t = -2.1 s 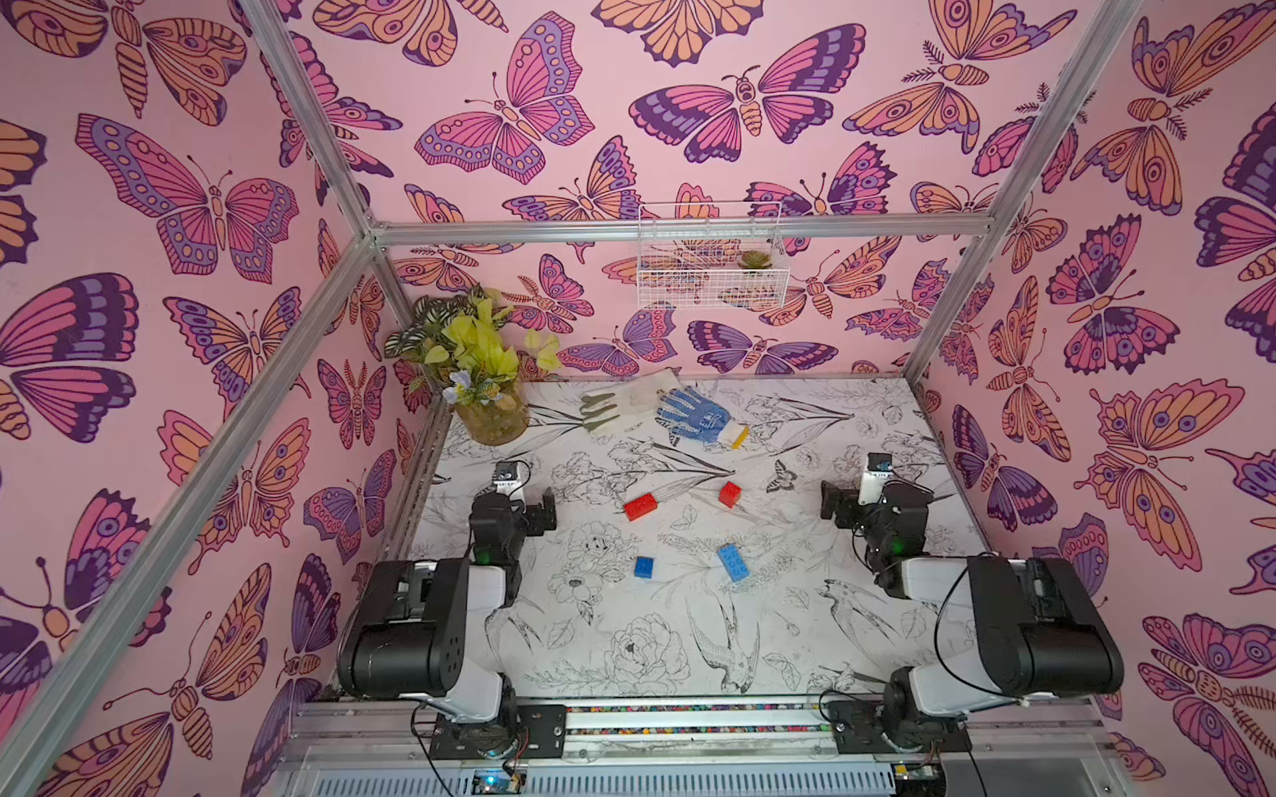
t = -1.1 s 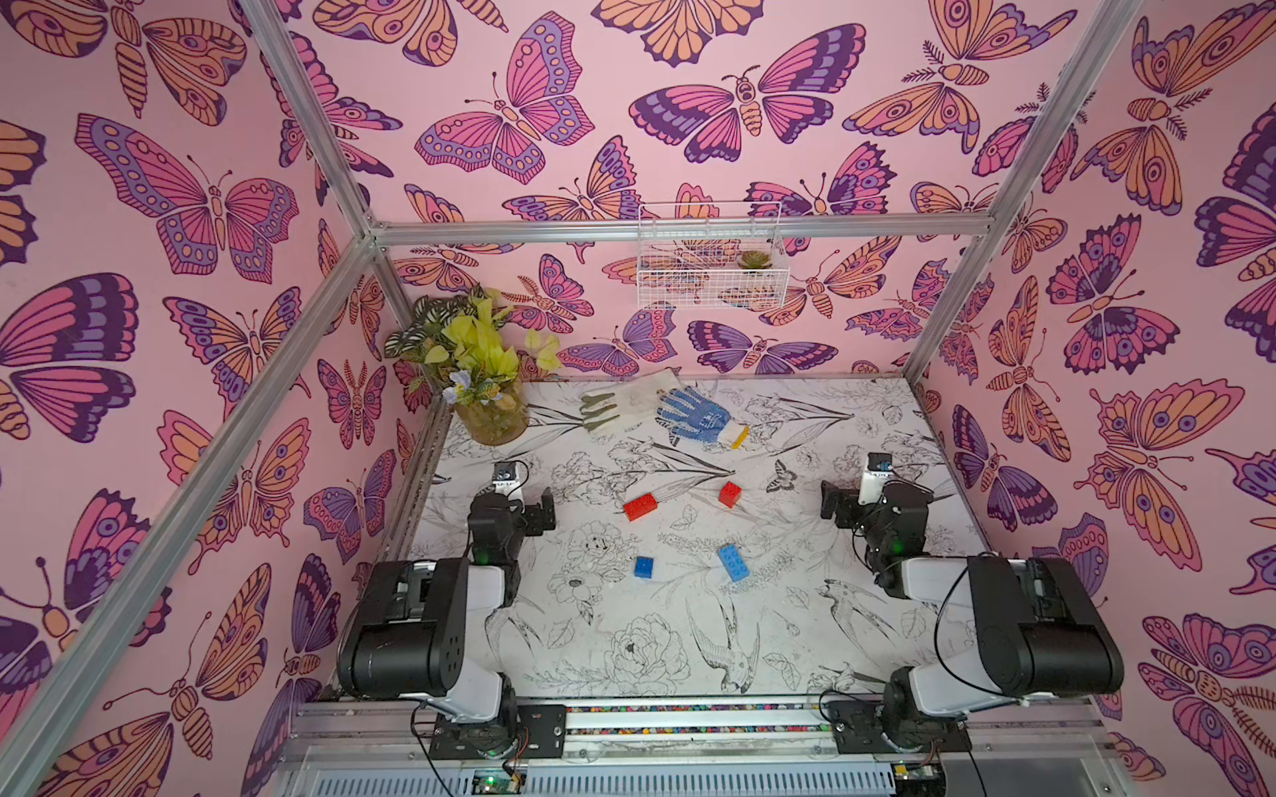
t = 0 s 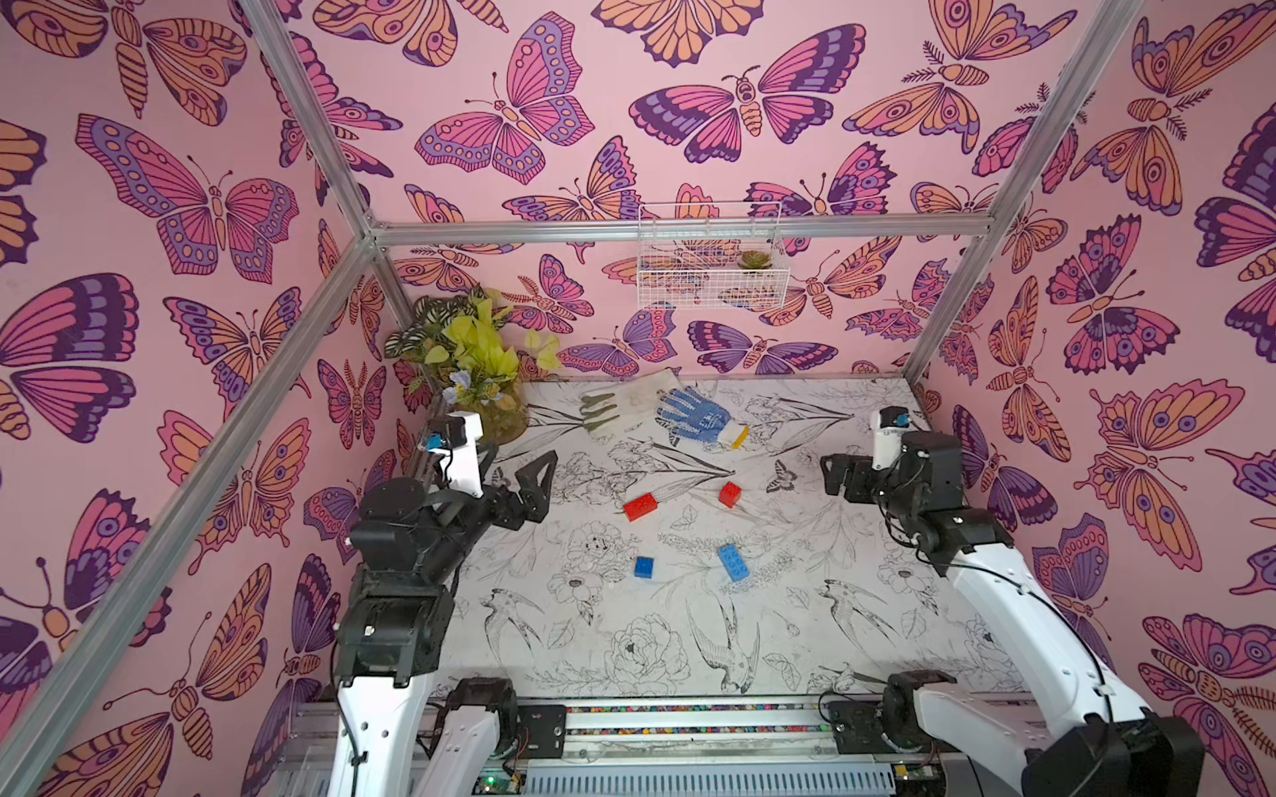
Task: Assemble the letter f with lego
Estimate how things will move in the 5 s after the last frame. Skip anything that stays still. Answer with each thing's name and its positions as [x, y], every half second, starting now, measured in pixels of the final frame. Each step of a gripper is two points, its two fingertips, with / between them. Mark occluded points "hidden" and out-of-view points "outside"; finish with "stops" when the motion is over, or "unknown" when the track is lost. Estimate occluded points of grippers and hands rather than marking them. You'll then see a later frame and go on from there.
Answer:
small red square lego brick: [730, 492] hidden hidden hidden hidden hidden hidden hidden [688, 532] [685, 536] [683, 542]
robot's left gripper: [498, 445]/[555, 454] [525, 508]/[576, 531] [526, 527]/[577, 551] stops
robot's right gripper: [822, 461]/[872, 465] [754, 506]/[799, 492] [730, 509]/[766, 484] [723, 503]/[751, 478] [726, 501]/[750, 480] [723, 503]/[743, 485] [725, 500]/[735, 490] [722, 507]/[732, 497] [694, 524]/[699, 510] [688, 542]/[689, 526] [684, 550]/[683, 535]

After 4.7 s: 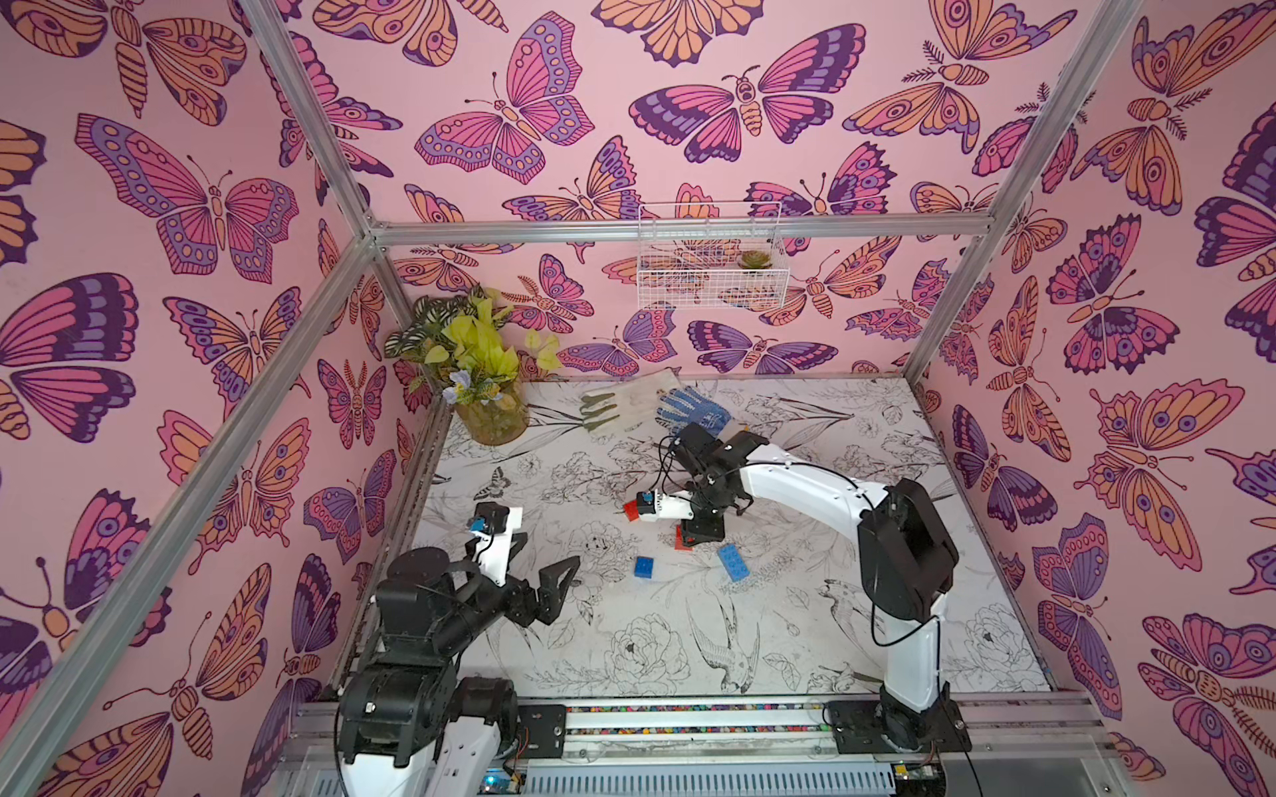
robot's right gripper: [685, 545]/[685, 529] [684, 550]/[683, 534] [683, 550]/[682, 534] [683, 554]/[682, 538] [683, 559]/[680, 537] [670, 542]/[667, 516] [652, 527]/[648, 501] [637, 523]/[634, 498] stops

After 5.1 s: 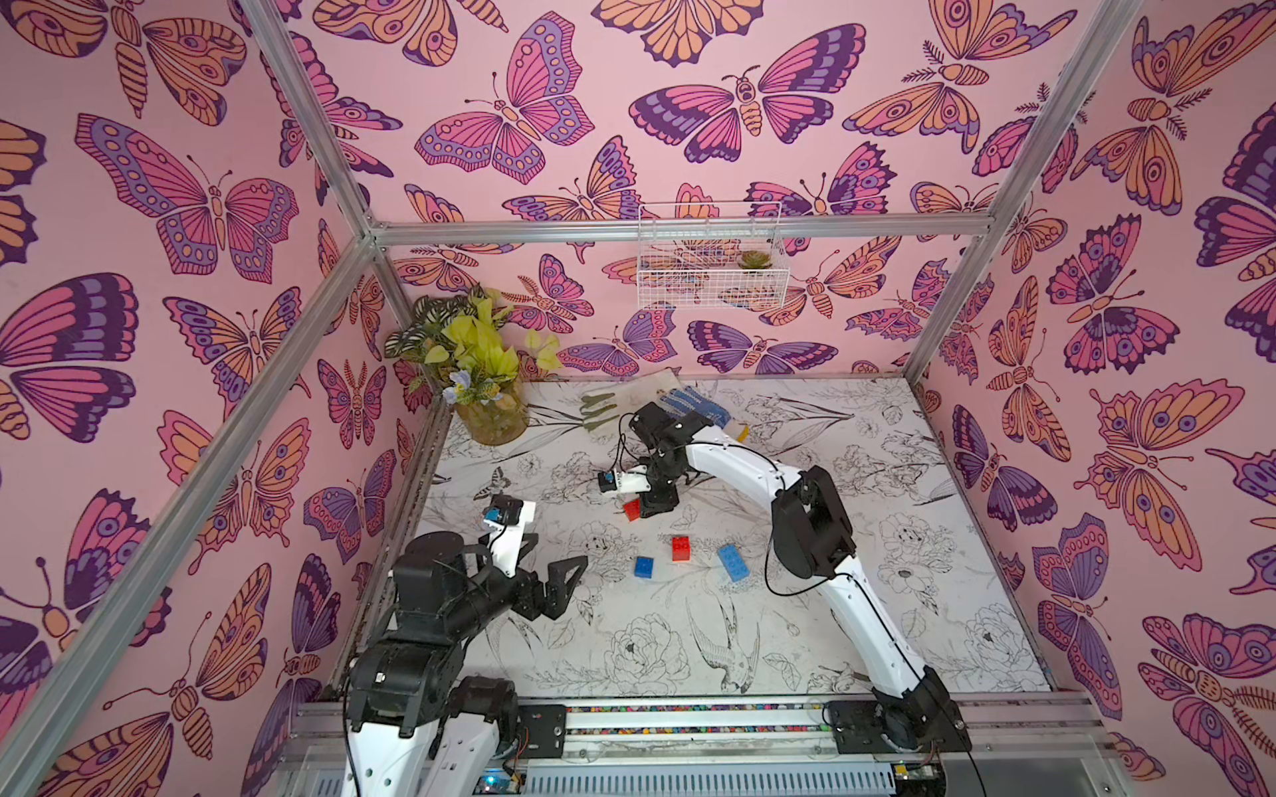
long red lego brick: [640, 506] [640, 506] [640, 506] [641, 508] [650, 507] [668, 509] [680, 517] [683, 526] [682, 530] stops
robot's right gripper: [642, 516]/[637, 493] [640, 515]/[636, 492] [640, 513]/[637, 497] [640, 513]/[637, 499] [653, 518]/[650, 504] [668, 514]/[666, 498] [692, 528]/[691, 511] [687, 539]/[687, 522] stops

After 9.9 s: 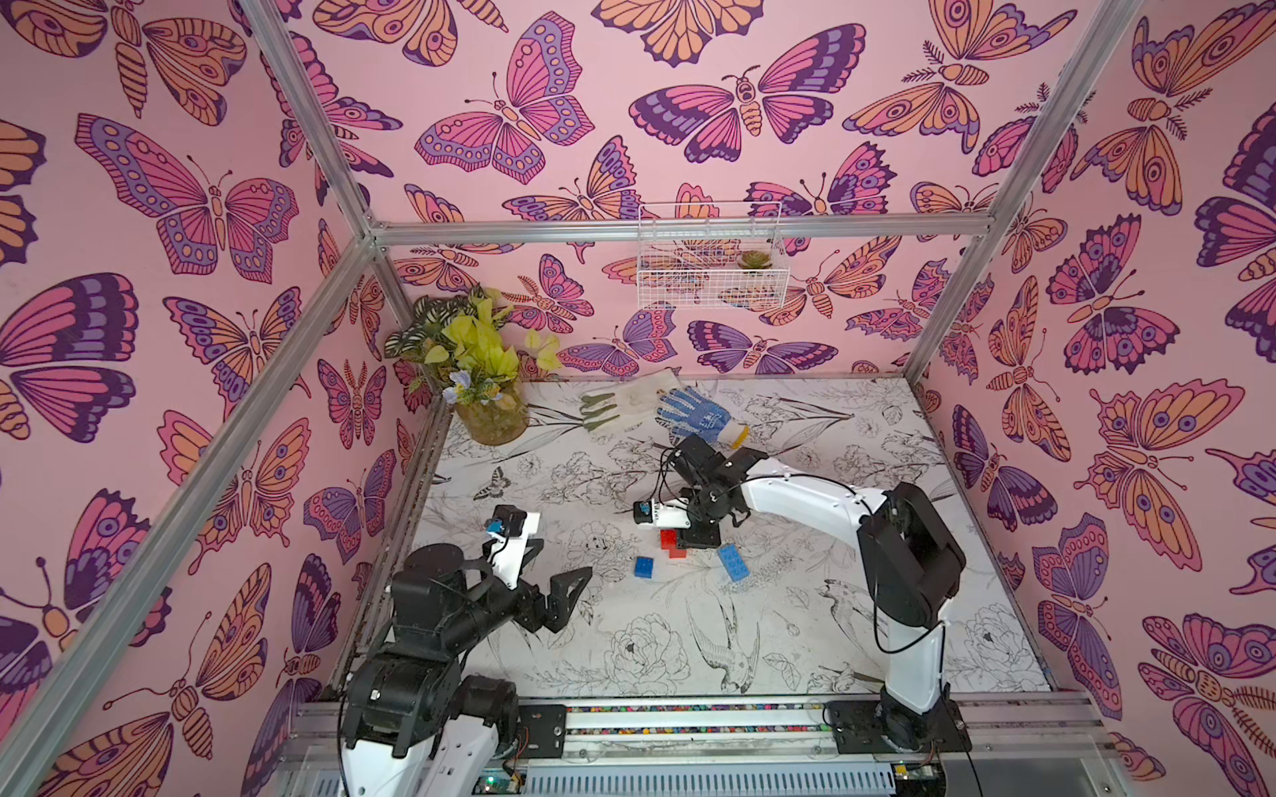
robot's right gripper: [679, 548]/[679, 531] [679, 547]/[678, 531] [679, 547]/[678, 531] [679, 547]/[678, 531] [679, 546]/[678, 530] [682, 552]/[682, 532] [686, 557]/[686, 532] [670, 544]/[675, 512] [652, 574]/[658, 542] [642, 580]/[647, 550] [639, 581]/[644, 552]

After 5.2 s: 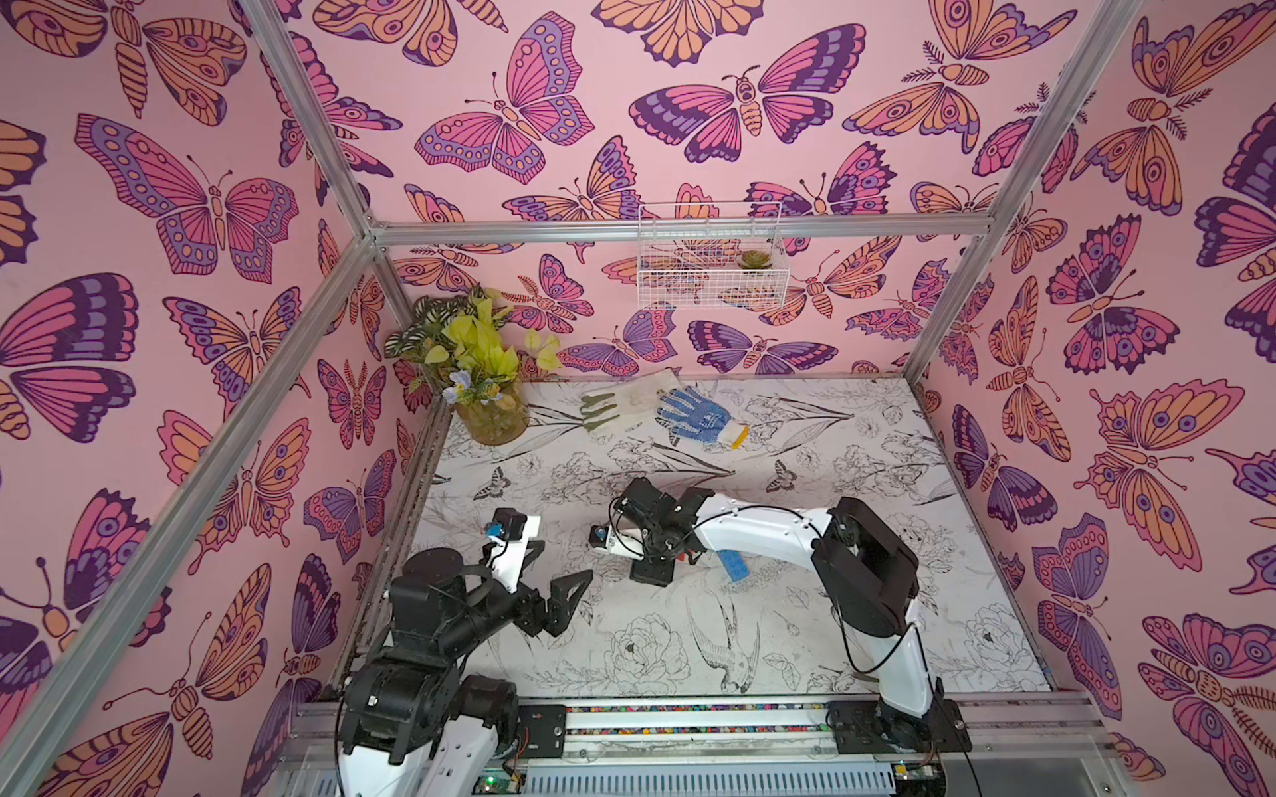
robot's right gripper: [639, 581]/[643, 552] [644, 579]/[647, 557] [643, 579]/[645, 563] [644, 575]/[648, 558] [649, 536]/[657, 520] [672, 518]/[681, 503] [680, 524]/[689, 509] [676, 535]/[685, 521] stops

